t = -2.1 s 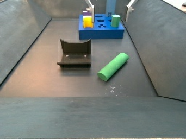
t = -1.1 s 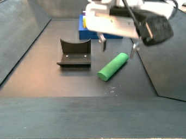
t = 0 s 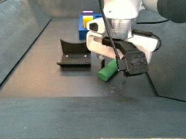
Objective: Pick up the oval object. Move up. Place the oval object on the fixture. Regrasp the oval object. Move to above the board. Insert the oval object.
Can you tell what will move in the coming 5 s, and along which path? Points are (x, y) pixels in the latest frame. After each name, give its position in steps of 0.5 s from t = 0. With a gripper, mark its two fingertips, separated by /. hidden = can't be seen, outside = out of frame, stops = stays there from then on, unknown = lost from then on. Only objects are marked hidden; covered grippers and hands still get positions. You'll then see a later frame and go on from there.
long green oval peg: (113, 67) (113, 67) (113, 66) (114, 66) (114, 62) (116, 51) (118, 38) (111, 29) (103, 22) (91, 20) (83, 19)
gripper: (103, 69)/(123, 77) (102, 69)/(121, 78) (107, 70)/(116, 74) (107, 69)/(116, 73) (106, 66)/(115, 70) (107, 55)/(117, 59) (108, 43)/(119, 46) (111, 27)/(123, 30) (98, 25)/(109, 27) (85, 25)/(96, 26) (77, 24)/(88, 24)

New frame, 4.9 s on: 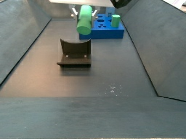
long green oval peg: (85, 20) (77, 14) (74, 16) (75, 25) (75, 40) (75, 44) stops
gripper: (79, 25)/(90, 26) (71, 19)/(83, 19) (68, 18)/(80, 17) (70, 32)/(81, 31) (70, 48)/(80, 47) (70, 53)/(80, 53) (63, 47)/(84, 46) (60, 32)/(84, 32) (71, 31)/(95, 30) (84, 32)/(109, 31) (94, 32)/(115, 34)

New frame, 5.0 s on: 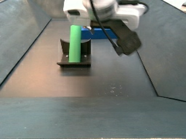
gripper: (94, 32)/(115, 34) (96, 29)/(114, 32) (97, 31)/(112, 34) (98, 33)/(108, 33) (101, 34)/(105, 29) (104, 36)/(104, 28) (105, 36)/(105, 28) (103, 36)/(105, 27) (93, 35)/(94, 27) (87, 35)/(86, 27) (81, 36)/(79, 27)

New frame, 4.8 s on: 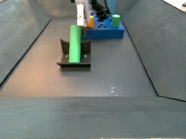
long green oval peg: (75, 44) (74, 43) (71, 33) (67, 21) (63, 11) (69, 4) (89, 1) hidden hidden hidden hidden
gripper: (84, 36)/(81, 27) (78, 36)/(75, 27) (75, 27)/(73, 22) (72, 11)/(69, 4) outside outside outside outside outside outside outside

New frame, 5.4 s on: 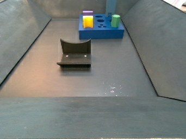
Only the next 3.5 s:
long green oval peg: hidden (99, 1) (99, 1) (101, 1) (102, 2) (99, 3) (98, 5) (98, 7)

